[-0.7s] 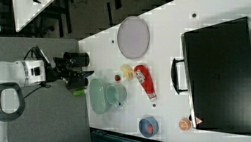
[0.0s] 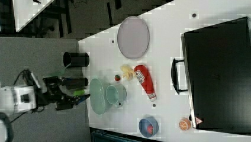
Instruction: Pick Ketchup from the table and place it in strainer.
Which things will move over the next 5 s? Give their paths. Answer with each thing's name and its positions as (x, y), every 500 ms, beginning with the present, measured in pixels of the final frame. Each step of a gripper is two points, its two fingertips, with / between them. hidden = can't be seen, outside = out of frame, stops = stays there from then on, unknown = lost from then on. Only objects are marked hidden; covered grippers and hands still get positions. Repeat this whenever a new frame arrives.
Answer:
red ketchup bottle: (146, 82) (146, 82) (146, 82) (145, 82) (144, 83) (143, 84) (140, 84) (110, 84) (94, 87) (91, 93) (88, 98)
black robot gripper: (90, 95)/(74, 82) (116, 89)/(105, 84) (133, 82)/(123, 83) (140, 74)/(128, 80) (143, 77)/(132, 82) (146, 80)/(136, 84) (146, 83)/(137, 86) (117, 83)/(109, 86) (101, 86)/(93, 89) (97, 94)/(90, 95) (94, 100)/(88, 101)

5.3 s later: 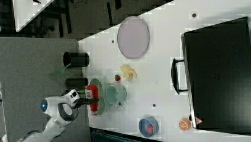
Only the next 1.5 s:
red ketchup bottle: (93, 98) (97, 98) (99, 98) (100, 97)
black robot gripper: (98, 101)/(93, 101) (95, 98)/(89, 95) (85, 94)/(80, 88) (76, 91)/(72, 81)

